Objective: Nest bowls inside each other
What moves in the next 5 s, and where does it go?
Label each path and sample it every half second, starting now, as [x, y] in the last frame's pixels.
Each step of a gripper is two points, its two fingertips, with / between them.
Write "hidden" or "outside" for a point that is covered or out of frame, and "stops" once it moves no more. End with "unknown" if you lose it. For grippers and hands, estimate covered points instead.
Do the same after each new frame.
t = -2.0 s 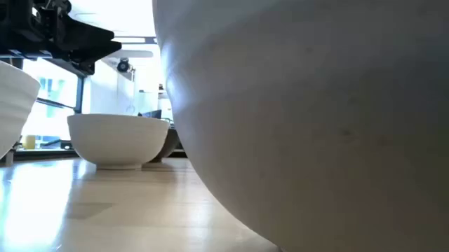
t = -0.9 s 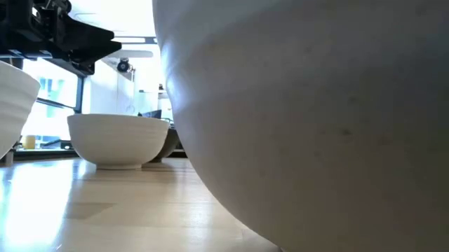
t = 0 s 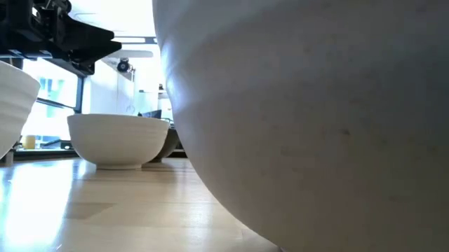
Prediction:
robot's left gripper: [121, 45]/[114, 37] [121, 45]/[114, 37] [120, 45]/[113, 33] [120, 52]/[115, 38] [122, 44]/[118, 32] [121, 33]/[114, 19] [121, 33]/[114, 19] [118, 28]/[110, 14] [119, 30]/[111, 15] [124, 13]/[118, 1] [131, 14]/outside
robot's right gripper: [351, 64]/[345, 69] [351, 64]/[345, 69] [351, 64]/[345, 69] [351, 64]/[345, 69] [350, 65]/[345, 70] [348, 65]/[343, 70] [345, 60]/[342, 66] [345, 57]/[342, 64] [348, 52]/[344, 62] [349, 32]/[344, 43] [353, 10]/[347, 22]

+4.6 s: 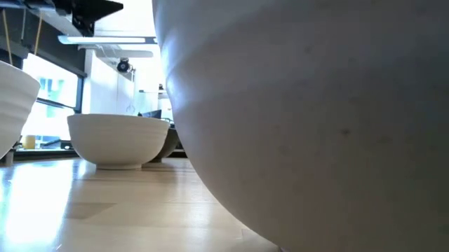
black bowl: [151, 143] [151, 143] [151, 143] [151, 143] [151, 143] [151, 143] [151, 143] [151, 143] [151, 143] [152, 138] [157, 112]
robot's left gripper: [124, 5]/outside [133, 12]/outside [127, 22]/[126, 9] [111, 53]/[111, 46] [107, 78]/[114, 76] [115, 105]/[125, 102] [115, 120]/[126, 117] [121, 127]/[132, 124] [122, 136]/[130, 134] [132, 135]/[133, 135] [138, 117]/[138, 117]
robot's right gripper: [350, 29]/[345, 40] [351, 4]/[345, 16] [323, 4]/[320, 15] outside stops

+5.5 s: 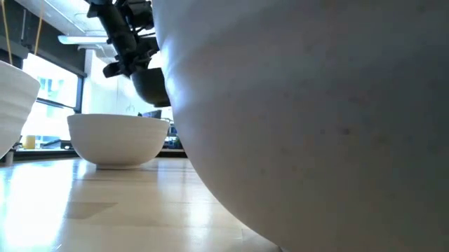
white bowl: [119, 141] [119, 141] [119, 141] [119, 141] [119, 141] [118, 141] [118, 141] [124, 139] [134, 136] [143, 135] [144, 139]
black bowl: [163, 86] [163, 84] [157, 81] [144, 78] [133, 77] [126, 90] [121, 109] [127, 115] [135, 117] [142, 121] [144, 125]
robot's left gripper: [148, 89]/[148, 89] [149, 88]/[149, 88] [141, 89]/[141, 89] [135, 87]/[135, 87] [125, 86]/[125, 86] [115, 98]/[115, 98] [117, 114]/[117, 114] [121, 114]/[121, 113] [119, 117]/[120, 117] [134, 124]/[136, 123] [131, 110]/[137, 105]

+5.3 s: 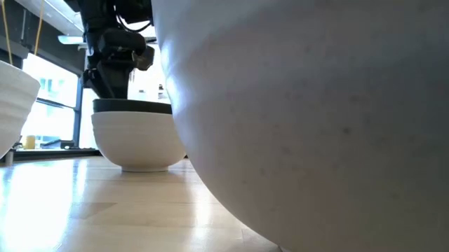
white bowl: [145, 141] [146, 141] [146, 140] [162, 141] stops
black bowl: [145, 128] [146, 127] [146, 126] [162, 126] stops
robot's left gripper: [116, 113]/[122, 108] [119, 111]/[122, 107] [134, 109]/[134, 109] [145, 112]/[148, 108] [154, 94]/[159, 88] [197, 61]/[204, 53] [209, 71]/[215, 64] [190, 63]/[197, 58] [175, 50]/[181, 46] [163, 42]/[169, 38] [162, 41]/[168, 36]
robot's right gripper: outside outside outside outside outside/[316, 10] [326, 35]/[327, 43] [353, 77]/[360, 80] [361, 94]/[370, 96] [358, 120]/[368, 120] [357, 133]/[367, 133] [359, 139]/[368, 138]

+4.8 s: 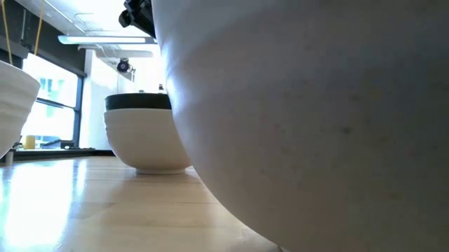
robot's left gripper: [162, 41]/[168, 36] [162, 41]/[168, 36] [161, 41]/[167, 36] [152, 46]/[158, 43] [143, 48]/[147, 46] [120, 67]/[124, 65] [111, 81]/[116, 80] [110, 82]/[115, 81] [110, 82]/[114, 81] [103, 83]/[107, 84] [101, 84]/[106, 85]
robot's right gripper: [357, 137]/[366, 136] [357, 146]/[366, 145] [356, 149]/[357, 149] [352, 146]/[352, 146] [342, 126]/[342, 126] [337, 107]/[337, 107] [324, 57]/[324, 57] [284, 47]/[284, 47] [259, 45]/[259, 45] [236, 55]/[236, 55] [221, 61]/[221, 61]

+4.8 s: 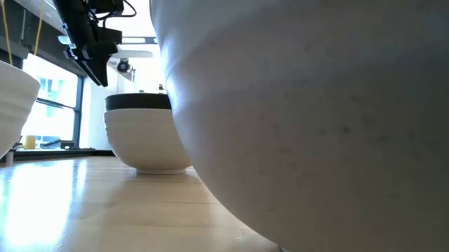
white bowl: [162, 141] [162, 141] [162, 141] [162, 141] [161, 141] [160, 140] [159, 140] [166, 141] [177, 141] [197, 144] [199, 145]
black bowl: [162, 126] [162, 126] [162, 126] [162, 126] [161, 126] [160, 126] [159, 125] [166, 126] [177, 127] [196, 132] [199, 133]
green bowl: [212, 20] [180, 30] [168, 47] [166, 60] [164, 69] [161, 77] [158, 85] [165, 90] [177, 97] [195, 109] [197, 110]
robot's left gripper: [100, 84]/[105, 85] [103, 84]/[108, 85] [107, 83]/[112, 83] stops
robot's right gripper: [227, 53]/[227, 53] [206, 74]/[206, 74] [202, 82]/[202, 82] [198, 98]/[198, 98] [200, 99]/[200, 99] [200, 99]/[203, 101] [198, 116]/[198, 117] [201, 119]/[201, 119] [212, 122]/[212, 122] [224, 117]/[224, 117] [225, 116]/[226, 117]

